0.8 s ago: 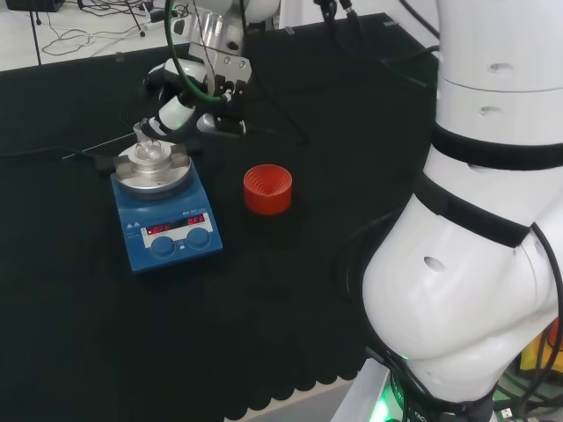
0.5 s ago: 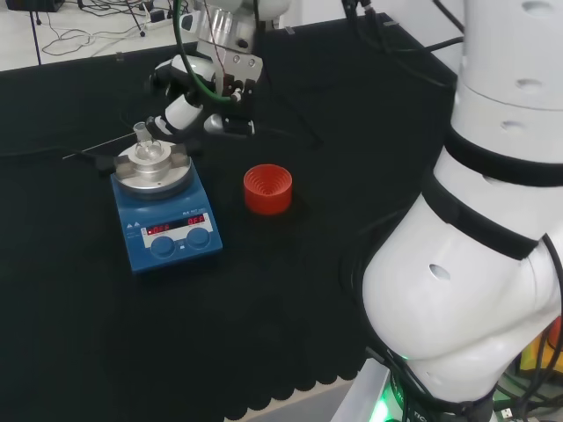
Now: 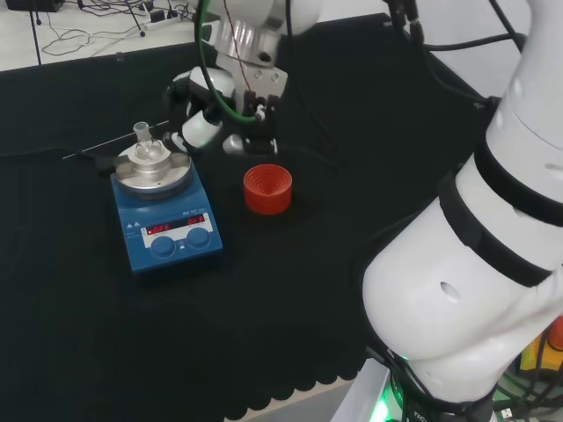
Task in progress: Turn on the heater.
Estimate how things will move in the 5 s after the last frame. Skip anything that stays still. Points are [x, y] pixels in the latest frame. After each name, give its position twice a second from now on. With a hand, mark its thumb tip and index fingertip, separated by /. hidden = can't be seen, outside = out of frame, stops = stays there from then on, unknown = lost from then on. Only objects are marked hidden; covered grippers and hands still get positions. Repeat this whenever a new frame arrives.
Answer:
five-fingered robot hand: [169, 141]/[170, 111] [183, 170]/[176, 140] [191, 200]/[178, 171] [186, 226]/[170, 198] [185, 239]/[166, 213] [188, 251]/[166, 229] [186, 255]/[163, 234] [189, 258]/[166, 237] [189, 259]/[166, 238] stops

